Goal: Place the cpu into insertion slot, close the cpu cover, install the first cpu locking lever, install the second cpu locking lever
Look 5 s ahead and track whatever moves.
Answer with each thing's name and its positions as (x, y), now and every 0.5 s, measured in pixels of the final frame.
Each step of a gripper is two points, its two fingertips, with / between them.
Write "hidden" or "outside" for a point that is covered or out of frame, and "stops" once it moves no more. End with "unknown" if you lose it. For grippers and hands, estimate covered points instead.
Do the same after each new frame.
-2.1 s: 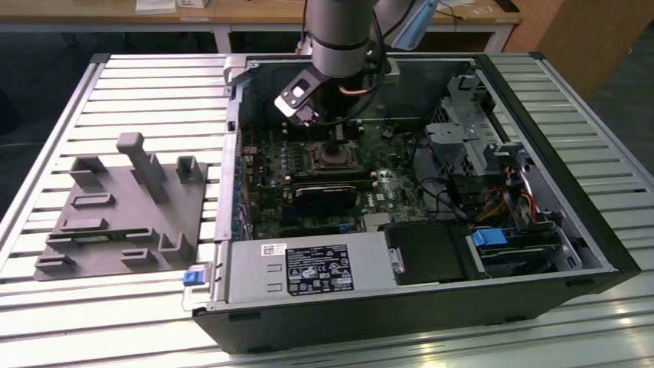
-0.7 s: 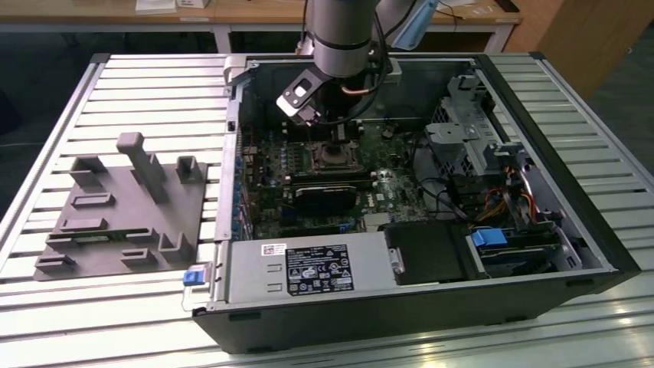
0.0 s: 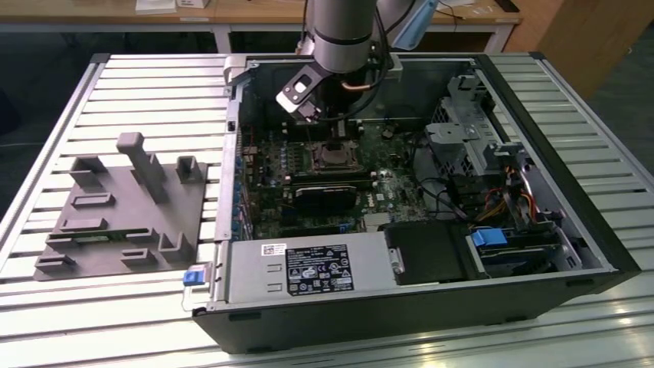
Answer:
gripper: (335, 149)/(335, 148) (336, 143)/(336, 142) (336, 135)/(336, 135) (337, 130)/(337, 130) stops

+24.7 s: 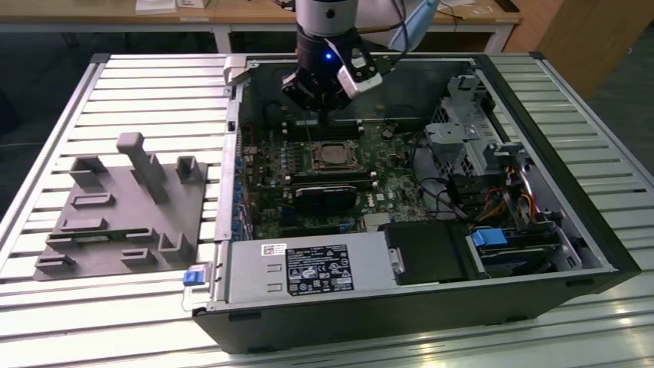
gripper: (324, 125)/(324, 125) (321, 125)/(321, 125) (318, 125)/(317, 125) (315, 125)/(315, 125) (313, 125)/(312, 125) (310, 126)/(310, 126) (307, 126)/(307, 126) (304, 126)/(304, 126) (301, 126)/(301, 126) stops

